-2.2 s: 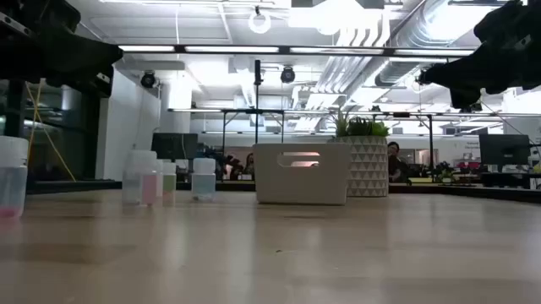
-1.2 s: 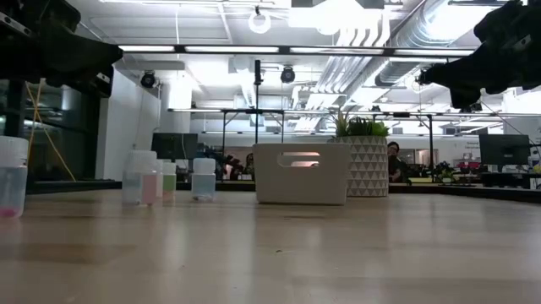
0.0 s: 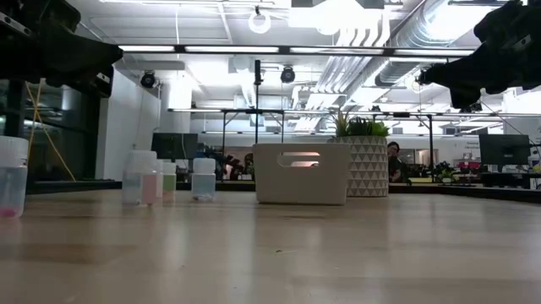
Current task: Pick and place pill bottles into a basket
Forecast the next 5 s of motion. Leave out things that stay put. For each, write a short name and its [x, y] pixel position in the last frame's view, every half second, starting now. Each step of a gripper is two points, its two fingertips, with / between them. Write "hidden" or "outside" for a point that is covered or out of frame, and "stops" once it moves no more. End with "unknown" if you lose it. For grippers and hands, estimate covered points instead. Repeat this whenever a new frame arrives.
robot's left gripper: [122, 55]/[116, 51] [122, 55]/[116, 51] [122, 55]/[116, 51] [122, 55]/[116, 51] [134, 64]/[130, 60] [137, 63]/[134, 58] [141, 72]/[139, 67] stops
robot's right gripper: [427, 75]/[427, 75] [427, 75]/[427, 75] [427, 75]/[427, 75] [427, 75]/[427, 75] [427, 75]/[427, 75] [425, 66]/[425, 66] [423, 40]/[422, 41] outside/[410, 26] outside/[406, 24] [460, 4]/[445, 42] outside/[512, 79]

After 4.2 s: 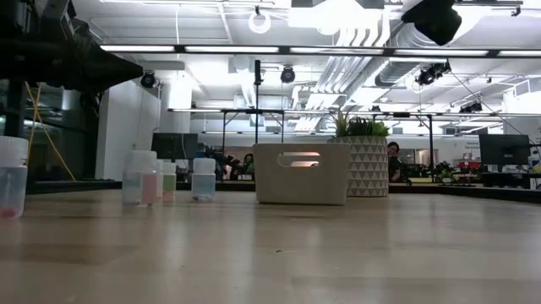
pill bottle with yellow label: hidden hidden hidden hidden hidden hidden hidden hidden hidden [464, 138] [340, 111]
robot's right gripper: outside/[404, 18] [491, 16]/[470, 54] outside outside outside outside outside outside outside [537, 160]/[517, 160] [321, 105]/[320, 106]

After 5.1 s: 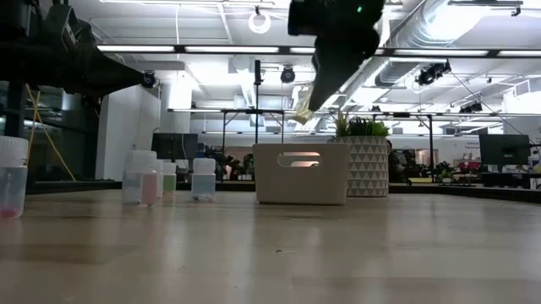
pill bottle with yellow label: [309, 105] [314, 119] [319, 133] [323, 147] [321, 159] [319, 171] hidden hidden hidden hidden hidden
robot's left gripper: [144, 81]/[143, 77] [144, 81]/[143, 77] [144, 82]/[143, 78] [144, 82]/[143, 78] [144, 82]/[143, 78] [144, 82]/[143, 78] [144, 82]/[143, 78] [144, 82]/[143, 78] [144, 82]/[144, 78] [144, 77]/[144, 73] [140, 20]/outside
robot's right gripper: [314, 107]/[313, 108] [325, 144]/[321, 144] [336, 146]/[329, 145] [325, 143]/[318, 143] [326, 164]/[319, 164] [327, 164]/[318, 164] [268, 79]/[268, 88] [329, 18]/[329, 22] [415, 28]/[414, 29] [410, 75]/[409, 77] [409, 90]/[411, 99]

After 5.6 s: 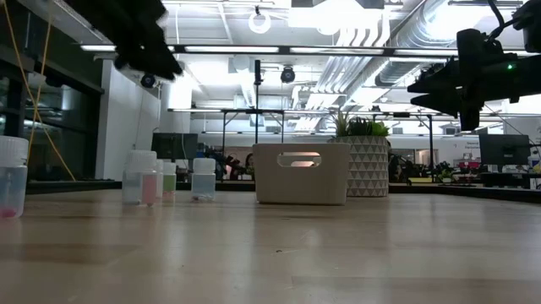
pill bottle with green label: [167, 180] [167, 180] [167, 180] [167, 180] [167, 180] [167, 180] [168, 180] [181, 167] [242, 103] [279, 120] hidden
robot's left gripper: [176, 82]/[184, 76] [184, 133]/[192, 126] [167, 155]/[184, 150] [161, 160]/[177, 155] [161, 163]/[177, 158] [157, 179]/[173, 176] [164, 178]/[178, 175] [170, 175]/[178, 173] [249, 95]/[255, 87] [287, 115]/[294, 108] [283, 159]/[288, 156]

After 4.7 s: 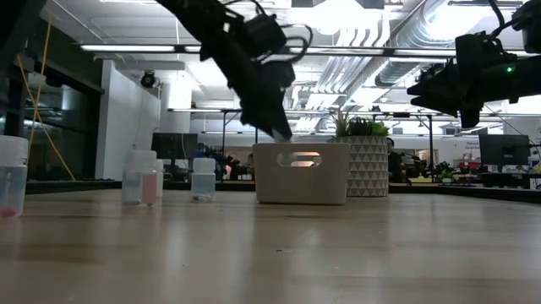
white pill bottle: [151, 179] [151, 179] [151, 179] [151, 179] [151, 179] [132, 184] [122, 188] [117, 188] [121, 183] [154, 160] [210, 123]
robot's left gripper: [285, 142]/[291, 138] [282, 162]/[287, 160] [281, 162]/[288, 159] [270, 129]/[276, 124] [173, 146]/[174, 143] [144, 178]/[143, 180] [147, 161]/[145, 161] [119, 165]/[139, 172] [104, 192]/[129, 201] [112, 198]/[127, 203] [219, 132]/[231, 129]

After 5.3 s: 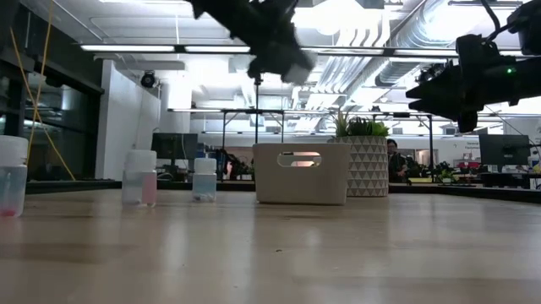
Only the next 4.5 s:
white pill bottle: [300, 68] [318, 114] [330, 126] [334, 132] [333, 144] [330, 162] hidden hidden hidden hidden
robot's left gripper: [305, 80]/[313, 70] [323, 124]/[331, 119] [335, 131]/[342, 126] [340, 147]/[347, 143] [339, 156]/[346, 152] [338, 160]/[348, 155] [342, 150]/[355, 143] [327, 126]/[335, 109] [223, 150]/[228, 149] [209, 162]/[213, 161]

